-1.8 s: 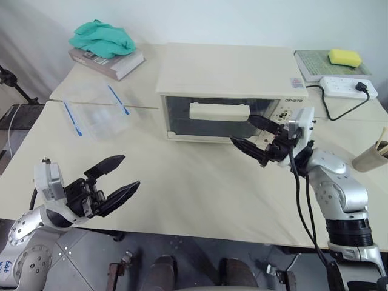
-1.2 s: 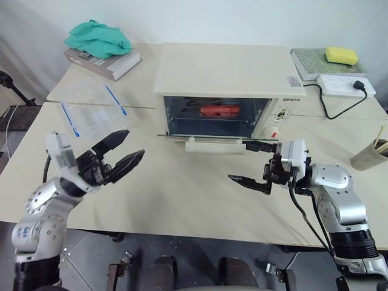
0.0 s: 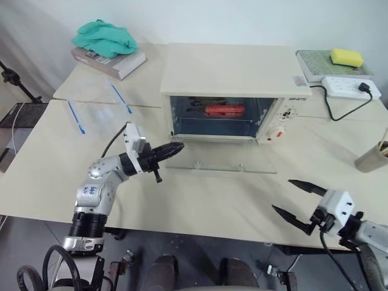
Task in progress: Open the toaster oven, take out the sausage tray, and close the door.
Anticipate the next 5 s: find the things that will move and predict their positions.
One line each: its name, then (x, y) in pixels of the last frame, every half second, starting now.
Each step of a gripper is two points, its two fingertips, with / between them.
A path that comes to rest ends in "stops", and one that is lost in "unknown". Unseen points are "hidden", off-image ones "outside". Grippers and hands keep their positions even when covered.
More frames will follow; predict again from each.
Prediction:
glass toaster oven door with white handle: (219, 156) (211, 164) (210, 164) (209, 164) (207, 165) (205, 165) (204, 165) (208, 164) stops
ribbed metal baking tray: (218, 105) (213, 105) (211, 105) (209, 105) (208, 106) (206, 107) (206, 111) (212, 125) (218, 139) (214, 146) (208, 152)
red sausage: (224, 110) (219, 110) (217, 110) (215, 109) (214, 110) (212, 111) (213, 117) (221, 132) (229, 148) (227, 153) (223, 158)
left gripper: (183, 144)/(184, 145) (179, 168)/(181, 170) (140, 156)/(155, 173) (140, 156)/(156, 173) (142, 154)/(158, 170) (145, 152)/(161, 168) (147, 146)/(163, 161) (148, 148)/(161, 159) (149, 149)/(159, 157) (164, 152)/(169, 156) (176, 157)/(176, 160)
right gripper: (288, 181)/(272, 206) (252, 136)/(237, 164) (219, 100)/(211, 126) (207, 112)/(204, 124) (206, 114)/(205, 123) (206, 116)/(207, 122) (207, 123)/(208, 126) (215, 140)/(216, 143) (223, 157)/(224, 160) (223, 163)/(223, 168) (220, 168)/(221, 175)

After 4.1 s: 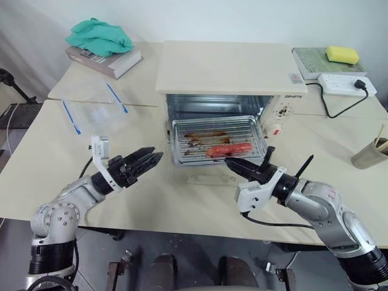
glass toaster oven door with white handle: (211, 164) (210, 164) (210, 164) (210, 164) (210, 163) (212, 150) (215, 129) (216, 116) (218, 117) (223, 117) (222, 118)
ribbed metal baking tray: (219, 141) (213, 147) (207, 153) (183, 153) (143, 175) (113, 182) (89, 183) (108, 187) (170, 184) (214, 182) (215, 191)
red sausage: (230, 149) (226, 154) (222, 159) (198, 154) (160, 171) (131, 175) (109, 175) (126, 181) (183, 185) (222, 190) (222, 202)
left gripper: (155, 148)/(163, 153) (167, 153)/(171, 157) (178, 158)/(178, 161) (160, 162)/(160, 166) (124, 188)/(125, 191) (98, 199)/(99, 201) (77, 202)/(79, 205) (92, 201)/(93, 204) (146, 189)/(146, 192) (187, 180)/(186, 183) (187, 185)/(185, 187)
right gripper: (224, 159)/(225, 162) (222, 164)/(223, 169) (220, 169)/(221, 176) (233, 160)/(230, 179) (258, 163)/(256, 170) (261, 155)/(261, 157) (256, 136)/(256, 138) (263, 135)/(259, 141) (281, 161)/(270, 179) (292, 182)/(276, 211) (295, 193)/(278, 223)

